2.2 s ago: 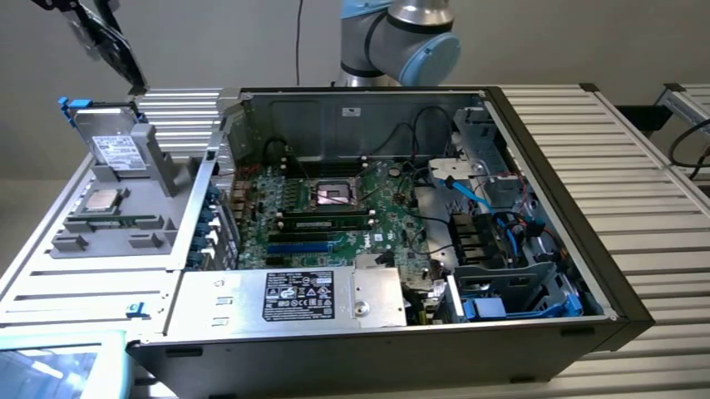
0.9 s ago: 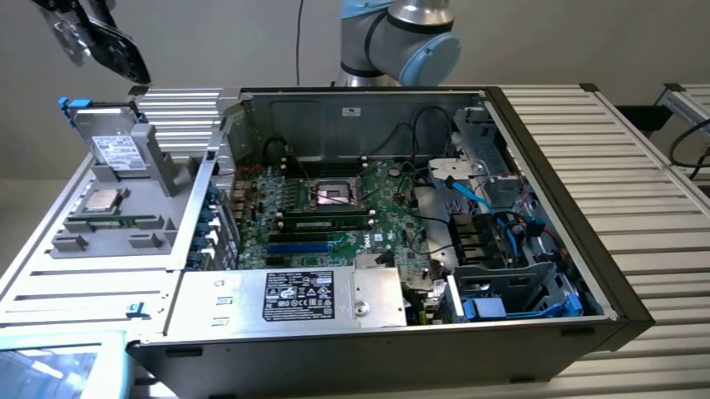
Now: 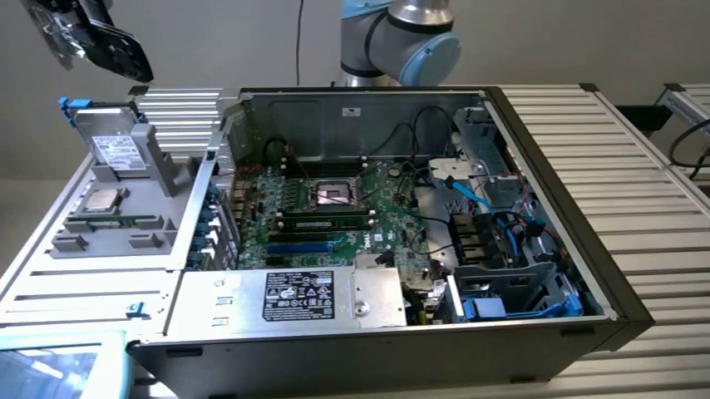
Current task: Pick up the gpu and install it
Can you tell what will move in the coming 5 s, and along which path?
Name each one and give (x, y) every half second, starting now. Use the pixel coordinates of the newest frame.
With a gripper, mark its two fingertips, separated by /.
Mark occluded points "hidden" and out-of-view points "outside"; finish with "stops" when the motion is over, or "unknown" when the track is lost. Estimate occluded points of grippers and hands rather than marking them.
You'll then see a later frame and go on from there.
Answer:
green graphics card with black cooler: (94, 43) (91, 44) (88, 44) (84, 45) (82, 46) (80, 46) (80, 47) (81, 49) (81, 50) (82, 50) (96, 51)

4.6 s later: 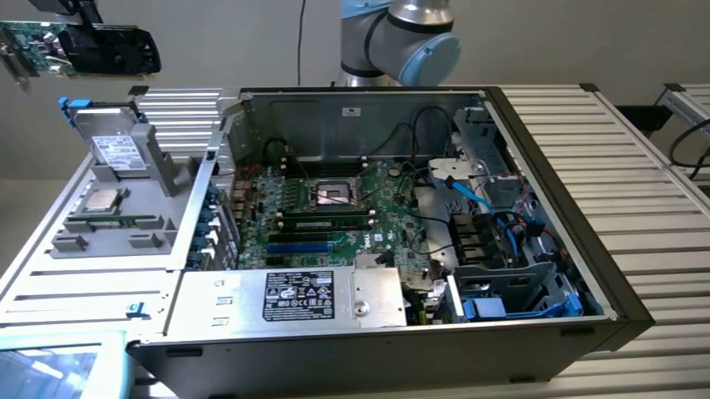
green graphics card with black cooler: (82, 50) (100, 51) (117, 52) (134, 53) (148, 53) (165, 53) (184, 53) (204, 53) (222, 53) (241, 53) (259, 52)
gripper: (97, 36)/(90, 44) (114, 38)/(108, 46) (134, 39)/(129, 47) (151, 39)/(147, 47) (164, 40)/(160, 48) (182, 40)/(179, 48) (201, 39)/(199, 47) (222, 39)/(219, 47) (242, 39)/(240, 47) (260, 39)/(259, 47) (277, 38)/(277, 46)

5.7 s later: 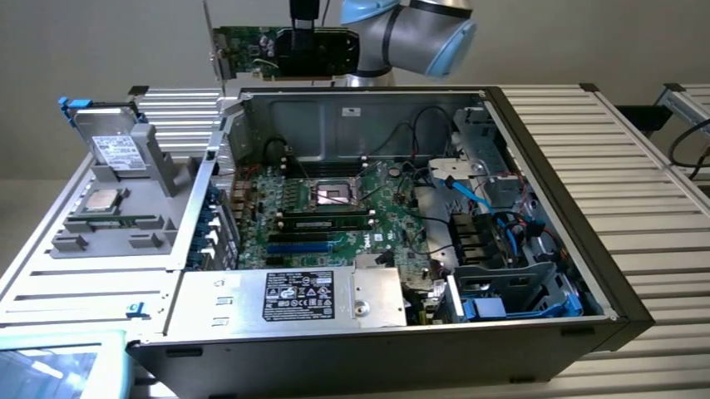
green graphics card with black cooler: (285, 52) (285, 52) (285, 52) (286, 58) (287, 63) (287, 69) (287, 76) (286, 87) (286, 100) (287, 111) (288, 122)
gripper: (302, 37)/(302, 46) (302, 37)/(303, 46) (302, 37)/(303, 46) (302, 38)/(303, 46) (303, 45)/(303, 54) (304, 54)/(304, 63) (303, 63)/(304, 72) (303, 74)/(303, 83) (303, 87)/(304, 97) (304, 98)/(304, 109) (304, 110)/(305, 121)

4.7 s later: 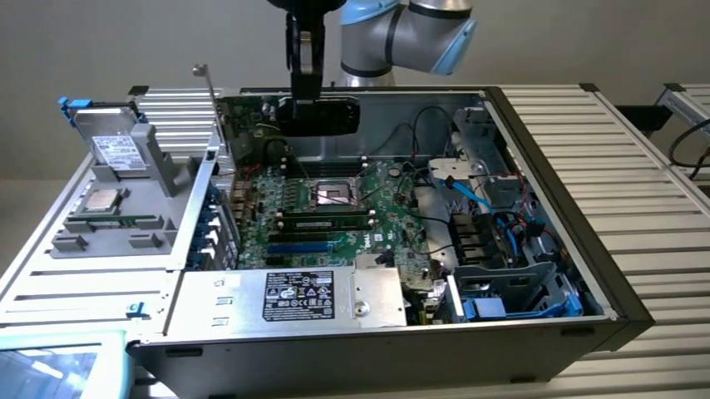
green graphics card with black cooler: (287, 115) (289, 126) (291, 137) (293, 146) (296, 151) (298, 155) (301, 159) (304, 163) (305, 168) (305, 173) (304, 177)
gripper: (304, 103)/(304, 114) (304, 114)/(305, 125) (306, 125)/(306, 137) (309, 135)/(309, 146) (314, 139)/(315, 151) (318, 143)/(318, 155) (318, 148)/(319, 159) (319, 152)/(319, 164) (320, 157)/(319, 168) (320, 162)/(320, 173) (321, 167)/(320, 178)

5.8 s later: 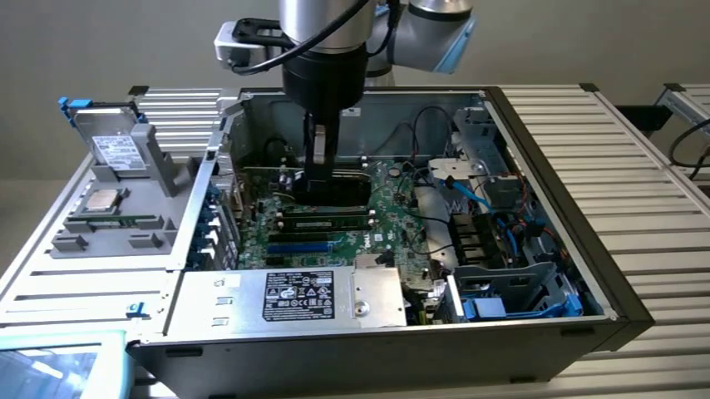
green graphics card with black cooler: (304, 185) (302, 191) (300, 197) (298, 202) (296, 208) (295, 213) (294, 217) stops
gripper: (319, 176)/(318, 187) (317, 182)/(317, 193) (315, 187)/(315, 198) (313, 192)/(313, 203) (312, 197)/(312, 208) (311, 202)/(311, 213) (311, 207)/(311, 218) (311, 209)/(311, 219) stops

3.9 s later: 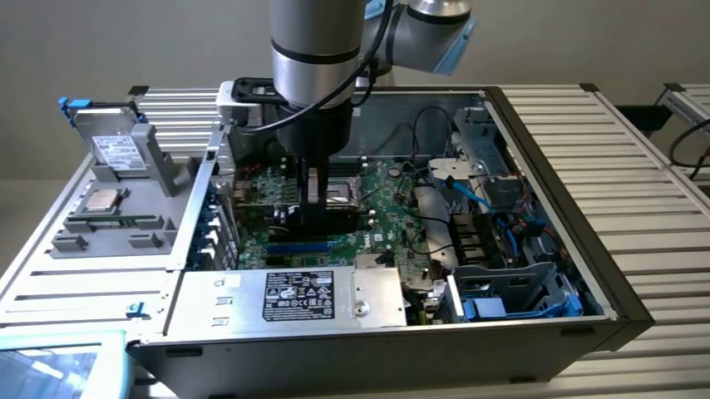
green graphics card with black cooler: (294, 218) (293, 220) (291, 221) (290, 222) (289, 224) (287, 225) stops

